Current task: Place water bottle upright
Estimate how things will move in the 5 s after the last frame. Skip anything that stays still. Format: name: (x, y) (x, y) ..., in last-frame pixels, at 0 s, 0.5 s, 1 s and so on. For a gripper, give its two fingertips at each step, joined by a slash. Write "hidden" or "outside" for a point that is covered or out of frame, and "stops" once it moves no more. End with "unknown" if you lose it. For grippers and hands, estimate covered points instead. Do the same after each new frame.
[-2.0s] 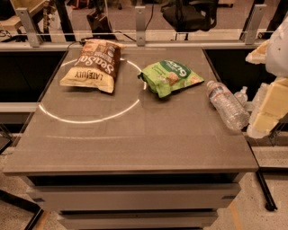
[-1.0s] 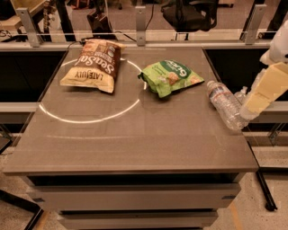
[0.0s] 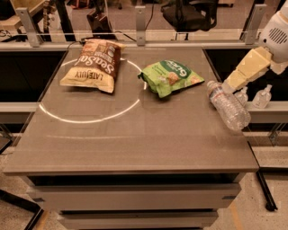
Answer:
clear plastic water bottle: (229, 106) (229, 106) (229, 106) (229, 106) (229, 106) (229, 106) (229, 106) (230, 106) (230, 101) (247, 83) (263, 68)
robot gripper with yellow fingers: (226, 89)/(278, 72) (219, 88)/(272, 75) (211, 86)/(267, 78) (202, 88)/(255, 81) (192, 93)/(243, 89) (193, 101)/(242, 99) (202, 108)/(242, 106) (212, 111)/(238, 105) (216, 107)/(236, 100) (232, 91)/(250, 83) (245, 77)/(258, 69)

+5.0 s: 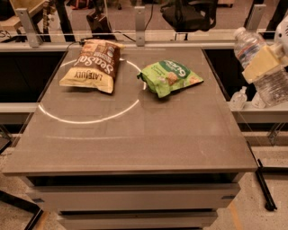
clear plastic water bottle: (263, 68) (255, 83) (252, 100) (258, 84) (260, 79) (251, 72) (238, 62) (227, 63) (212, 73) (198, 87) (189, 95)
robot gripper with yellow fingers: (245, 77)/(258, 69) (235, 98)/(248, 85) (230, 113)/(243, 97) (234, 101)/(244, 86) (236, 97)/(245, 83) (230, 89)/(239, 77) (218, 81)/(229, 67) (206, 83)/(218, 69) (192, 94)/(205, 79) (180, 106)/(192, 91) (173, 113)/(185, 98)

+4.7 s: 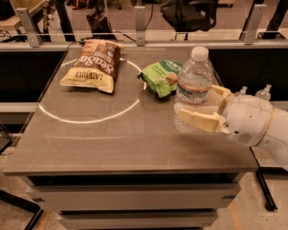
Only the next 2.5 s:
clear plastic water bottle: (193, 91) (187, 97) (185, 101) (184, 105) (184, 108) (184, 111)
robot gripper with yellow fingers: (176, 110)/(188, 95) (171, 114)/(184, 100) (169, 118)/(182, 104) (169, 121)/(181, 107) (168, 124)/(181, 110) (168, 125)/(181, 112)

